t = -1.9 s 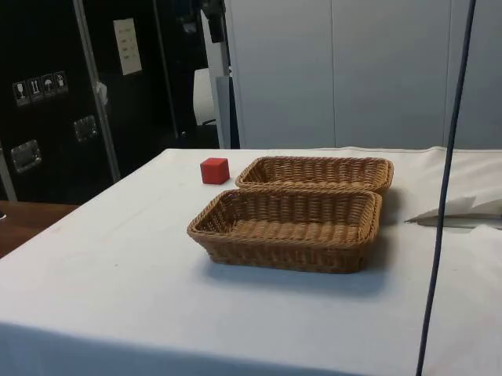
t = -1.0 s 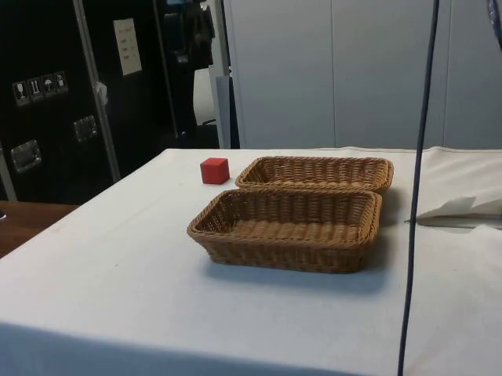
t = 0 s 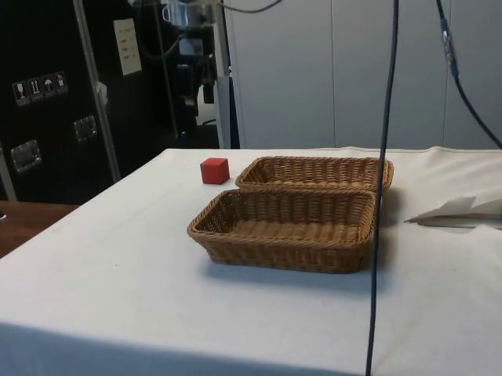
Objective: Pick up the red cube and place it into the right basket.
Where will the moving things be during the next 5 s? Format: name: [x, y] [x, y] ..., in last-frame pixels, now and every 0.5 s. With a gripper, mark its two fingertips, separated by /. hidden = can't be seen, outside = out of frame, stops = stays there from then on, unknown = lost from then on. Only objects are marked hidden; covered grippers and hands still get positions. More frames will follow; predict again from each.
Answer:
red cube: [215, 171] [215, 171] [215, 171] [215, 171] [215, 171] [215, 171] [215, 171] [214, 172] [215, 163] [217, 147] [219, 132]
robot gripper: [192, 115]/[209, 103] [195, 128]/[211, 116] [197, 141]/[213, 129] [203, 149]/[218, 137] [205, 156]/[219, 144] [203, 164]/[218, 152] [203, 172]/[219, 159] [206, 177]/[217, 166] [209, 168]/[218, 160] [212, 152]/[221, 145] [214, 136]/[223, 129]

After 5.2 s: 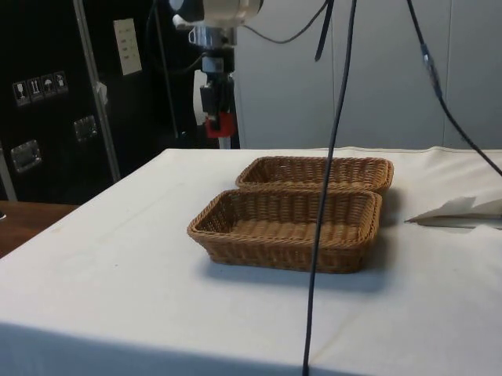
red cube: [220, 125] [229, 106] [241, 95] [242, 99] [250, 102] [260, 114] [276, 132] [286, 155] [291, 168] [293, 179] [293, 179]
robot gripper: [215, 130]/[224, 123] [224, 110]/[232, 103] [235, 100]/[244, 92] [236, 104]/[245, 96] [245, 108]/[253, 100] [255, 120]/[263, 112] [271, 139]/[279, 130] [281, 161]/[289, 152] [286, 175]/[294, 165] [285, 179]/[297, 164] [278, 173]/[292, 159]

